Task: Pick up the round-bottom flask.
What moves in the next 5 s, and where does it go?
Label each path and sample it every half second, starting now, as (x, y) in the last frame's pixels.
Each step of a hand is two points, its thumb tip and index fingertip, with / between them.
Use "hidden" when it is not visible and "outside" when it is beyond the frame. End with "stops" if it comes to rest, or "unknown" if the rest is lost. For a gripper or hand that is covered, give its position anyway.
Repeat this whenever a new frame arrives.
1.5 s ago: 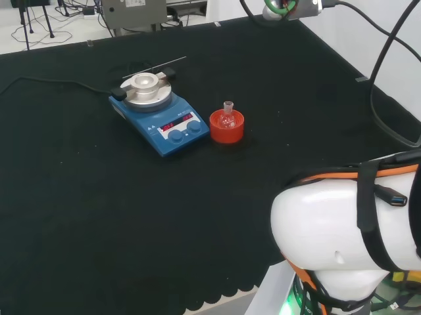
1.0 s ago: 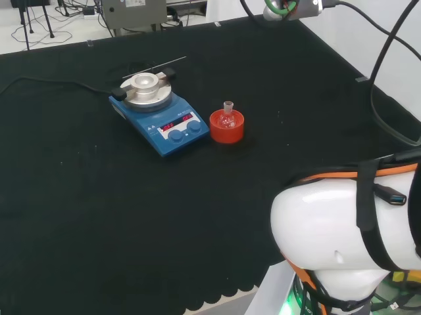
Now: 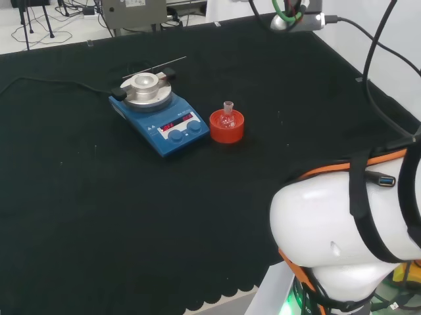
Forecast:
robot hand: (274, 24)/(245, 0) (275, 42)/(246, 21) (277, 61)/(246, 41) (279, 79)/(247, 62) (271, 89)/(240, 74) (262, 99)/(232, 87) (258, 108)/(229, 96) (257, 117)/(229, 106) (256, 122)/(228, 111) (254, 124)/(227, 113) (252, 126)/(225, 114)

